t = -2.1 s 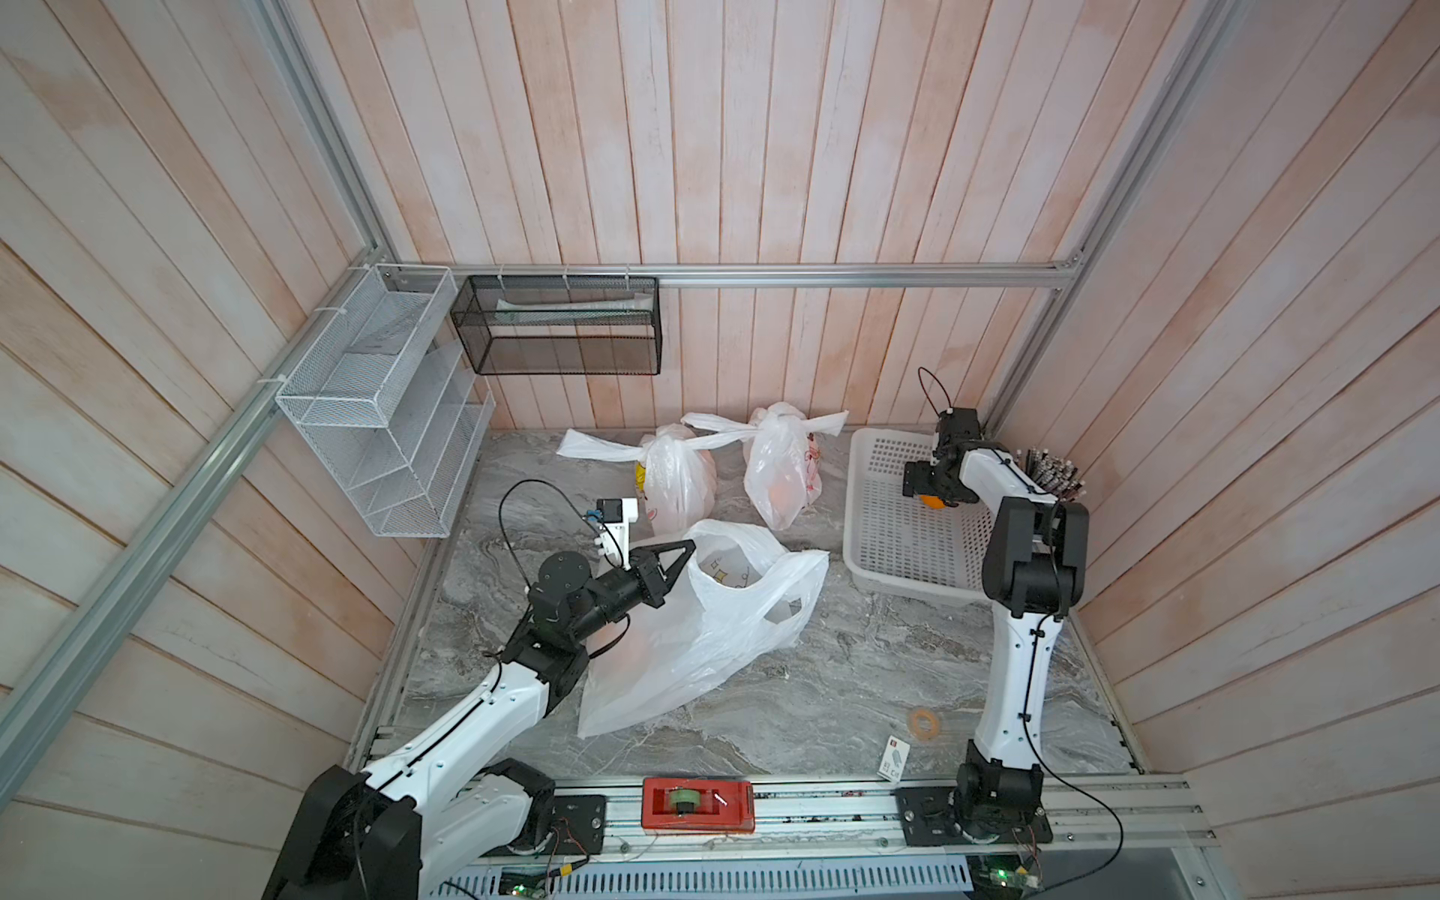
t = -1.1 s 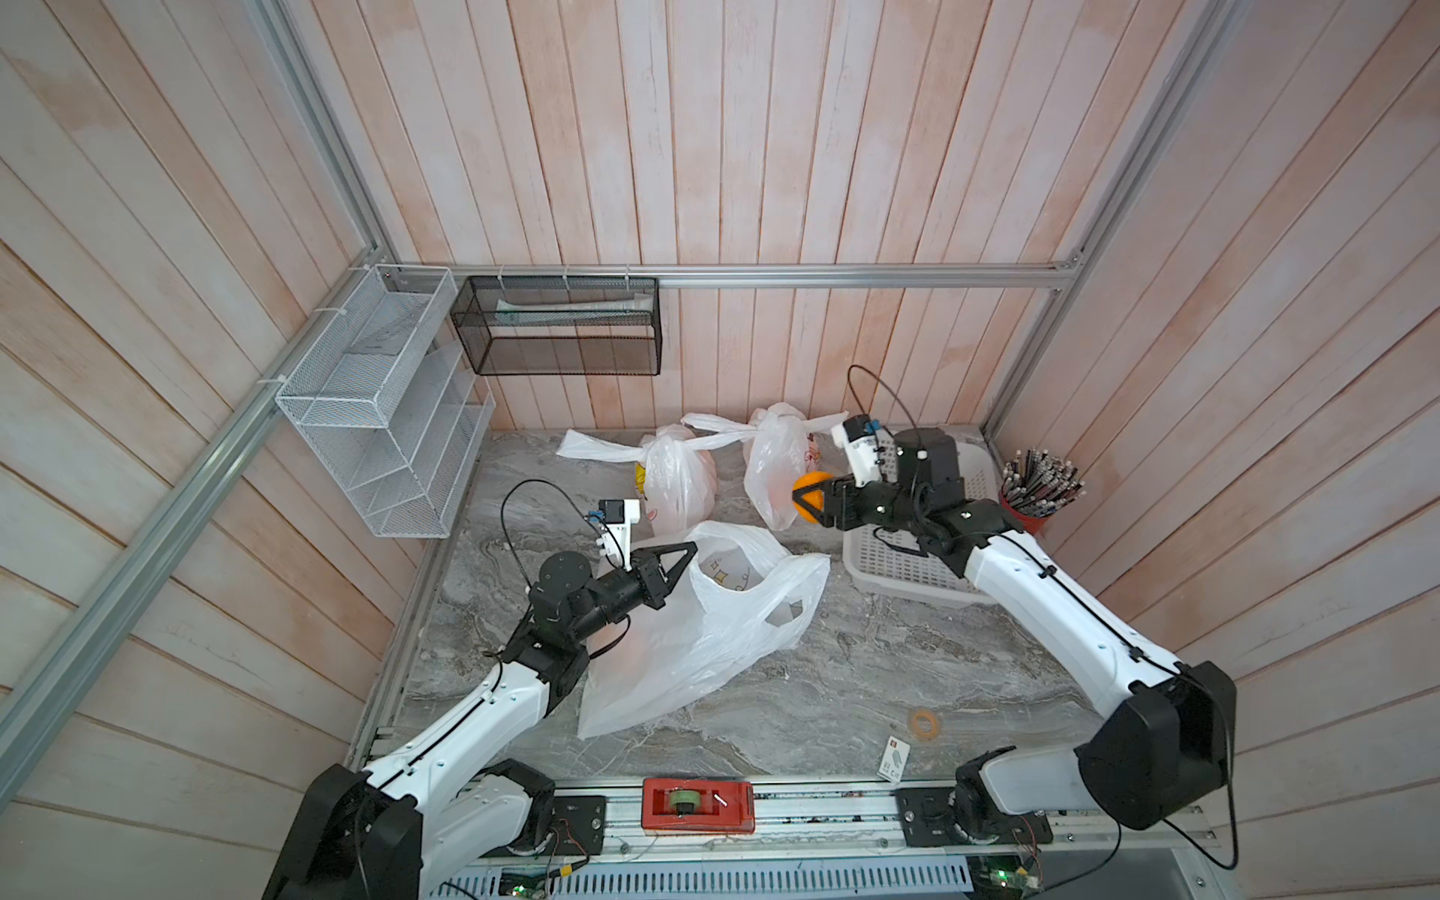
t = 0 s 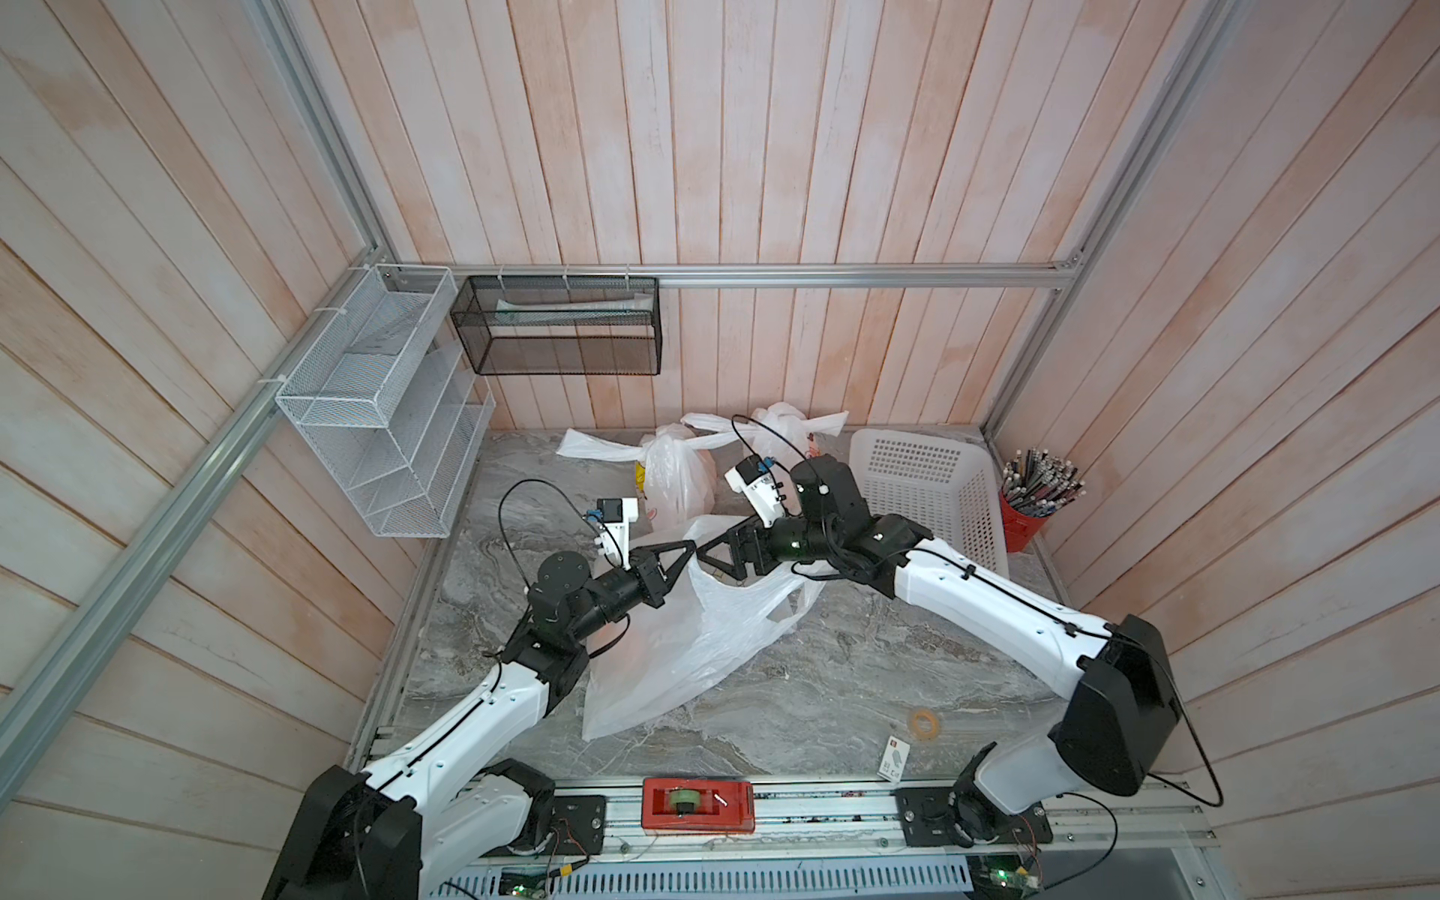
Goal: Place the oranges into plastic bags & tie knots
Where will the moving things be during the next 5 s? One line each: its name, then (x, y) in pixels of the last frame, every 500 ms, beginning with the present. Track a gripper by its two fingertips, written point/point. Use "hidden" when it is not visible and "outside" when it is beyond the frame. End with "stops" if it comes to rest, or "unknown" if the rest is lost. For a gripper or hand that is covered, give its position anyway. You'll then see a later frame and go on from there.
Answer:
white printed plastic bag: (691, 623) (693, 625) (693, 625) (686, 623) (699, 632) (705, 630) (702, 619) (702, 617) (704, 617) (714, 588) (752, 577)
robot's left gripper: (694, 545)/(694, 545) (694, 550)/(694, 550) (694, 549)/(694, 549) (694, 550)/(694, 550) (687, 544)/(699, 550) (779, 578)/(804, 616) (839, 664)/(861, 712) (838, 666)/(856, 715) (837, 680)/(842, 697) (816, 630)/(816, 630) (700, 506)/(700, 506)
robot's right gripper: (698, 553)/(728, 535) (824, 493)/(856, 484) (816, 564)/(839, 569) (775, 575)/(793, 576) (793, 552)/(793, 552) (806, 530)/(807, 530) (812, 530)/(813, 530) (812, 531)/(813, 531) (814, 530)/(814, 530) (816, 511)/(816, 511) (854, 447)/(855, 447)

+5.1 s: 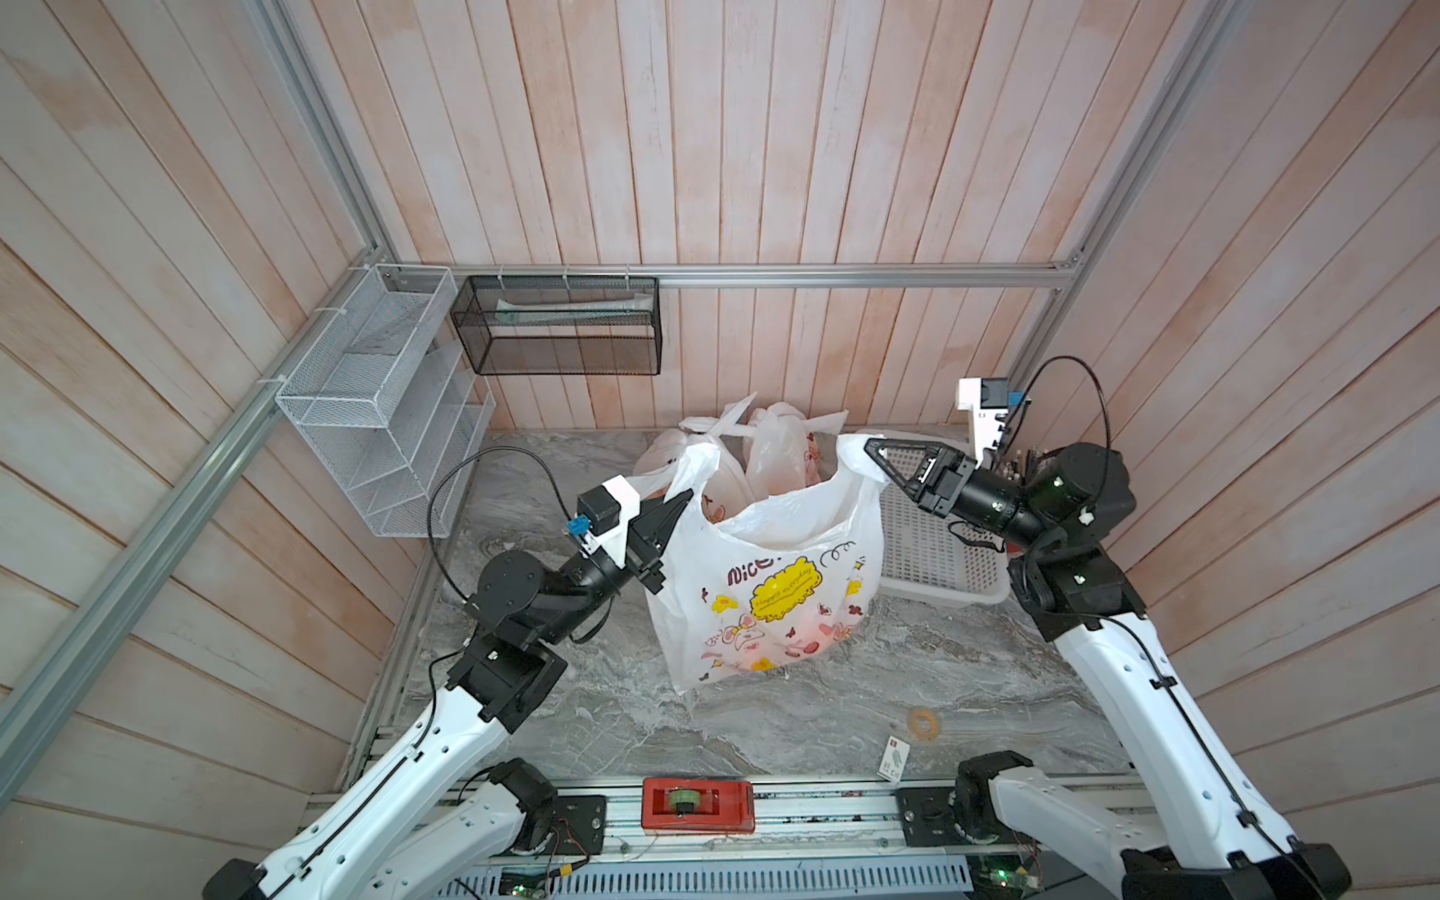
white printed plastic bag: (765, 576) (773, 598) (778, 595) (775, 606) (777, 602) (780, 594) (767, 583) (749, 576) (740, 574) (733, 572) (729, 568)
robot's left gripper: (693, 492)/(693, 492) (727, 506)/(727, 506) (726, 495)/(726, 495) (743, 506)/(743, 506) (746, 505)/(746, 505) (740, 503)/(744, 522) (729, 513)/(729, 513) (684, 508)/(684, 508) (681, 506)/(681, 506) (677, 507)/(677, 507) (665, 508)/(665, 508)
robot's right gripper: (868, 442)/(868, 442) (896, 461)/(905, 468) (922, 446)/(939, 422) (782, 475)/(796, 414) (745, 477)/(746, 469) (754, 460)/(754, 459) (791, 430)/(804, 404) (911, 459)/(953, 434) (861, 548)/(885, 506) (866, 542)/(890, 493) (851, 554)/(870, 515)

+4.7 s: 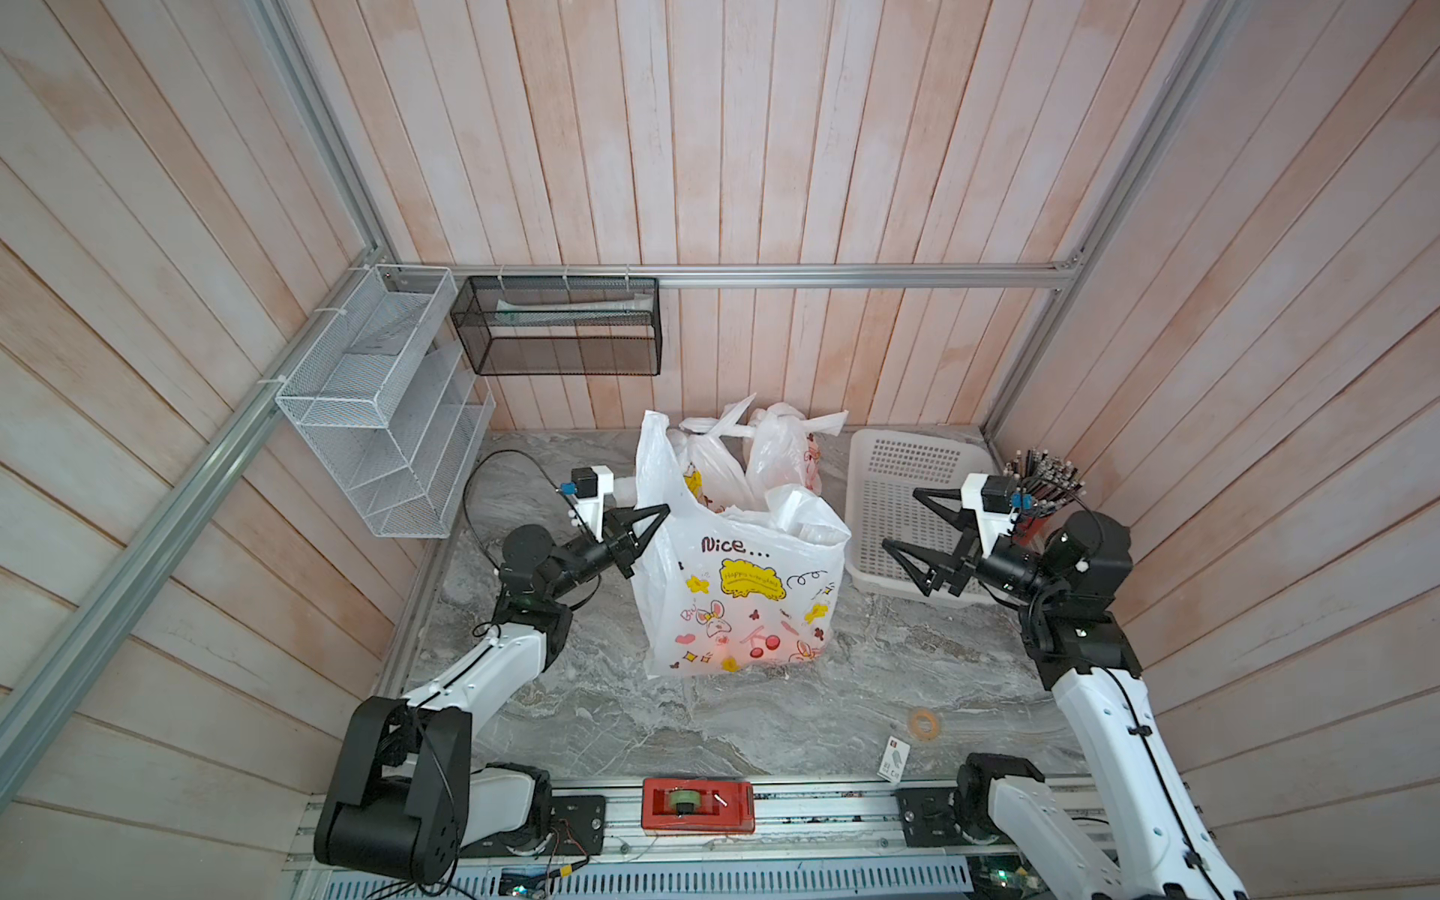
white printed plastic bag: (731, 569) (727, 567) (724, 565) (723, 567) (727, 574) (740, 599) (748, 613) stops
robot's left gripper: (668, 508)/(668, 508) (665, 508)/(665, 508) (666, 509)/(666, 509) (667, 511)/(667, 511) (667, 519)/(667, 519) (706, 553)/(707, 554) (741, 549)/(744, 574) (745, 526)/(752, 559) (762, 517)/(768, 532) (742, 540)/(742, 540) (751, 549)/(752, 576)
robot's right gripper: (885, 539)/(913, 493) (835, 549)/(850, 511) (795, 534)/(802, 493) (767, 527)/(767, 483) (778, 511)/(778, 509) (784, 561)/(784, 560) (778, 563)/(778, 561) (792, 553)/(792, 551) (807, 558)/(807, 557) (821, 550)/(821, 548) (790, 562)/(790, 561)

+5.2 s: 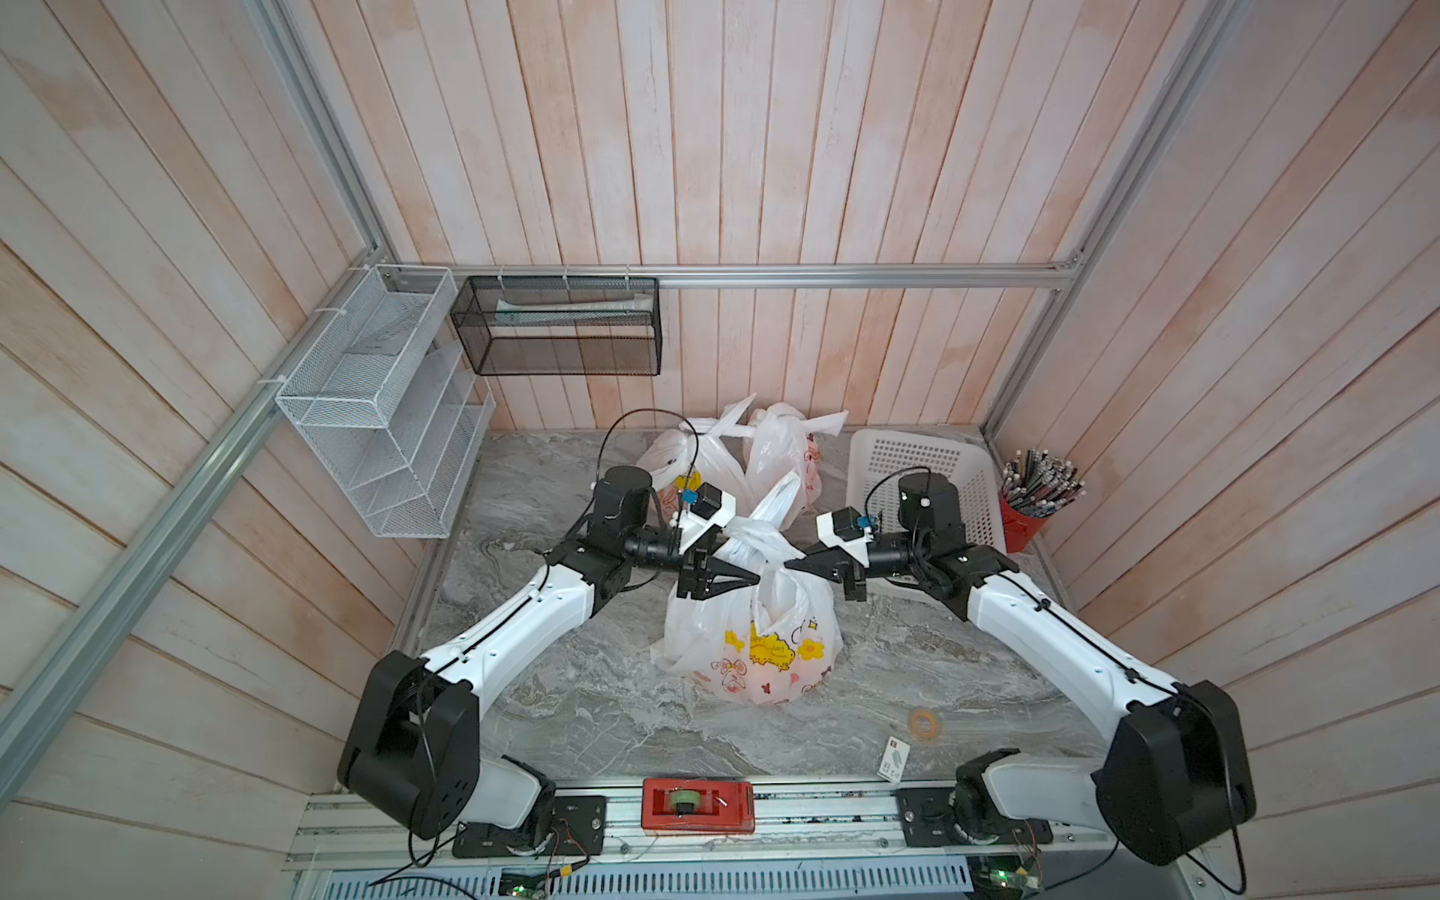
robot's left gripper: (758, 549)/(758, 580) (765, 555)/(765, 558) (763, 552)/(763, 552) (761, 555)/(761, 555) (761, 561)/(761, 561) (761, 564)/(761, 564) (745, 546)/(745, 546) stops
robot's right gripper: (786, 564)/(786, 562) (783, 564)/(783, 562) (819, 559)/(824, 507) (798, 516)/(803, 471) (810, 539)/(805, 475) (795, 521)/(790, 486) (800, 530)/(799, 528) (767, 599)/(767, 597) (826, 491)/(836, 456) (764, 532)/(767, 487) (749, 580)/(751, 534)

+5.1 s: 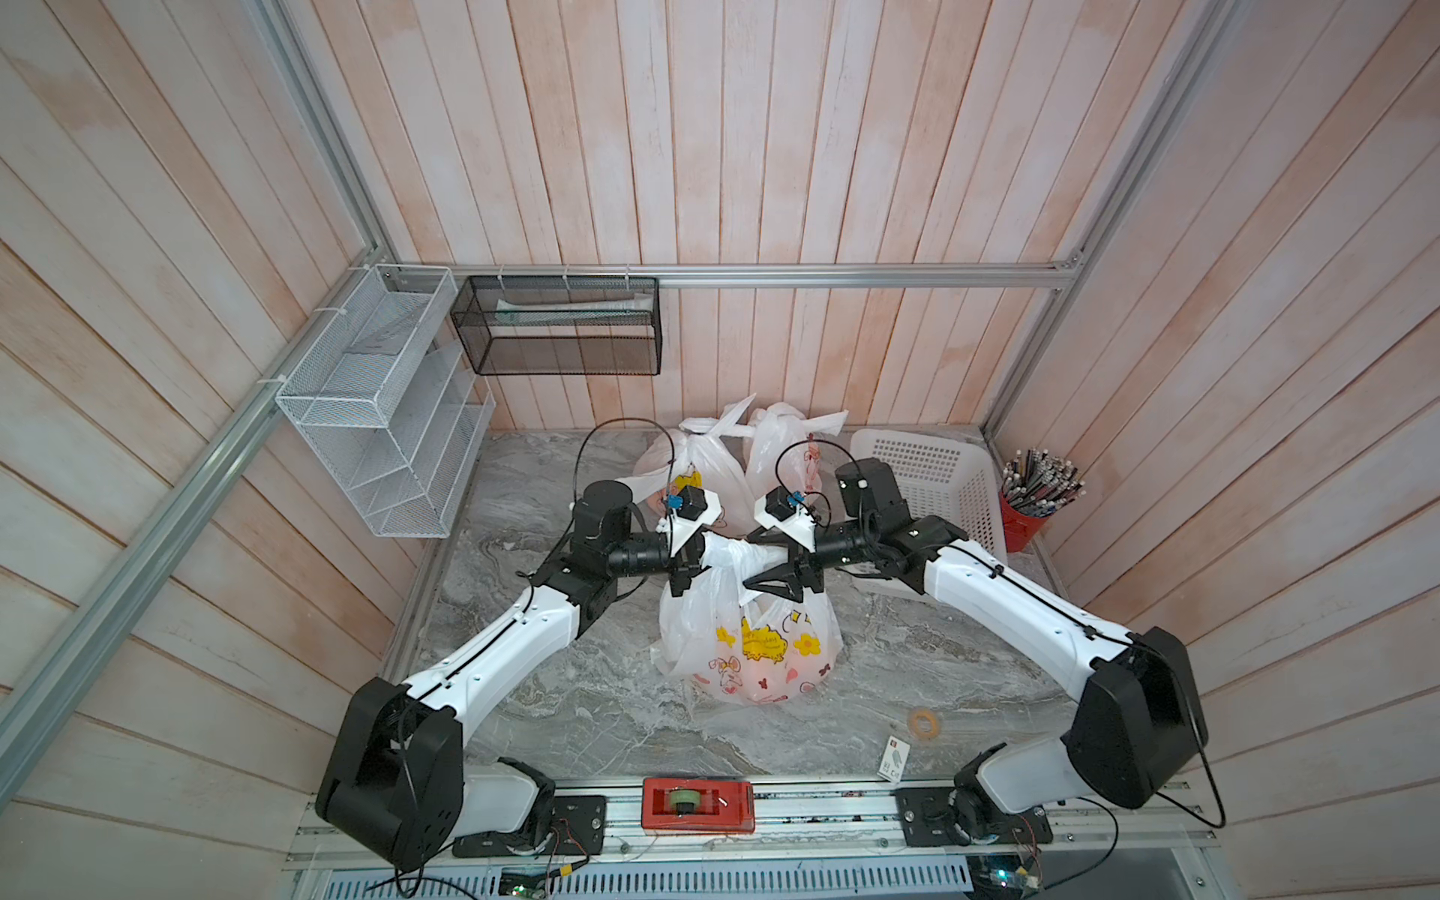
robot's left gripper: (743, 549)/(743, 549) (746, 549)/(746, 549) (749, 545)/(749, 545) (770, 561)/(770, 561) (752, 573)/(768, 591) (684, 582)/(712, 604) (696, 548)/(708, 540) (734, 553)/(743, 541) (743, 550)/(746, 546) (741, 549)/(741, 549) (729, 535)/(729, 535)
robot's right gripper: (746, 584)/(749, 540) (754, 554)/(756, 549) (761, 520)/(762, 518) (737, 528)/(738, 527) (743, 539)/(744, 538) (744, 537)/(745, 536) (744, 539)/(745, 538) (742, 541)/(743, 540) (741, 543)/(741, 542) (743, 547)/(752, 531) (788, 575)/(812, 540)

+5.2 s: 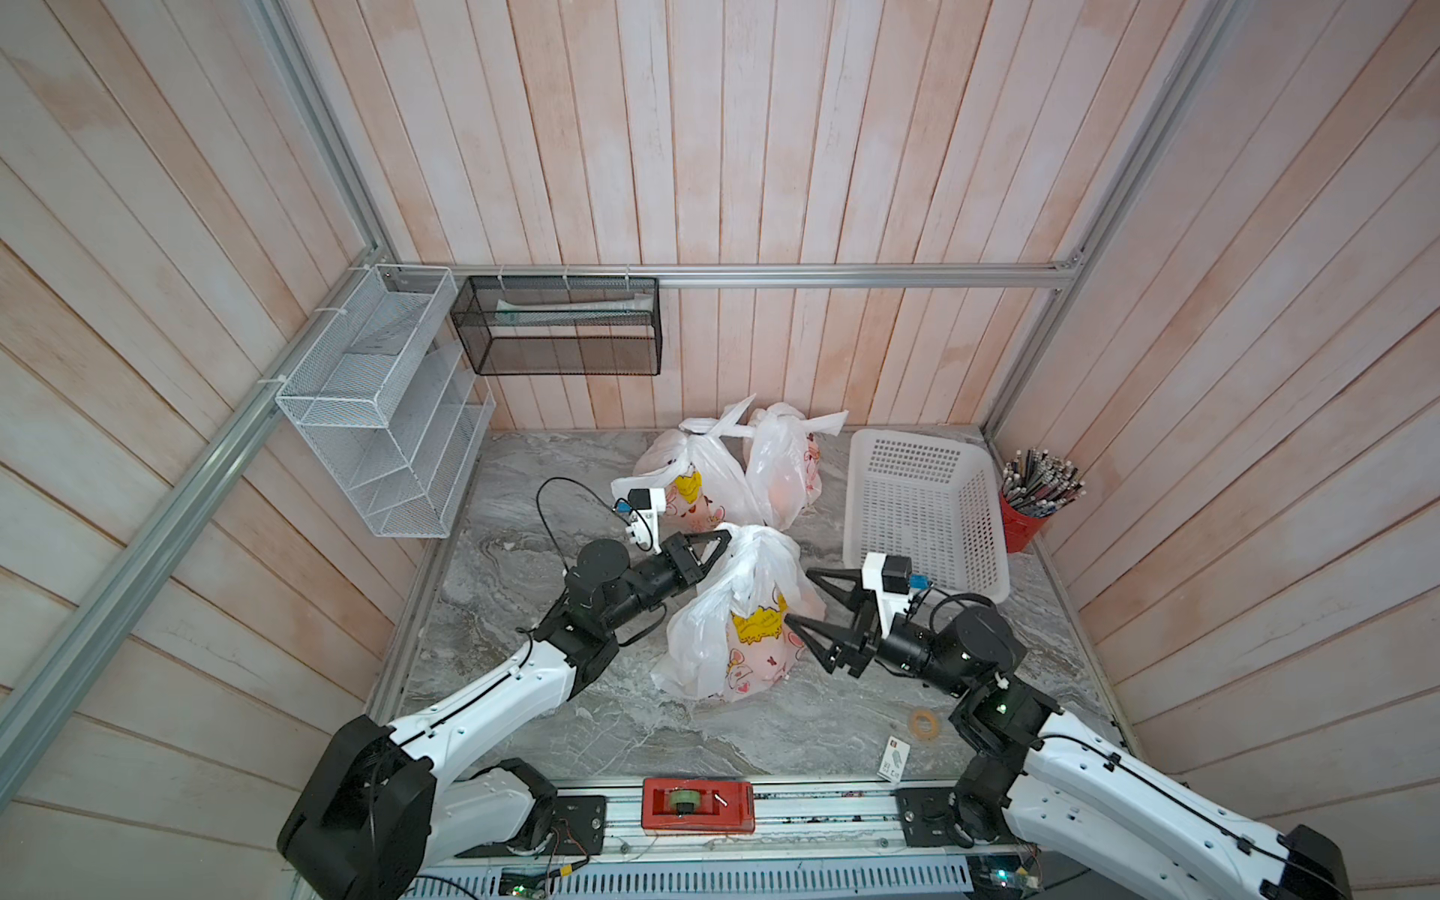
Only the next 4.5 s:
robot's left gripper: (729, 535)/(729, 535) (724, 534)/(724, 534) (724, 535)/(724, 535) (713, 534)/(713, 534) (662, 520)/(662, 520) (622, 573)/(622, 573) (620, 578)/(620, 578) (581, 550)/(618, 537) (486, 560)/(544, 535) (492, 585)/(549, 566)
robot's right gripper: (788, 613)/(808, 571) (751, 628)/(786, 584) (730, 595)/(760, 561) (748, 580)/(750, 579) (788, 595)/(789, 594) (838, 599)/(839, 598) (839, 589)/(841, 589) (833, 562)/(882, 551) (955, 544)/(1012, 559) (943, 534)/(998, 544)

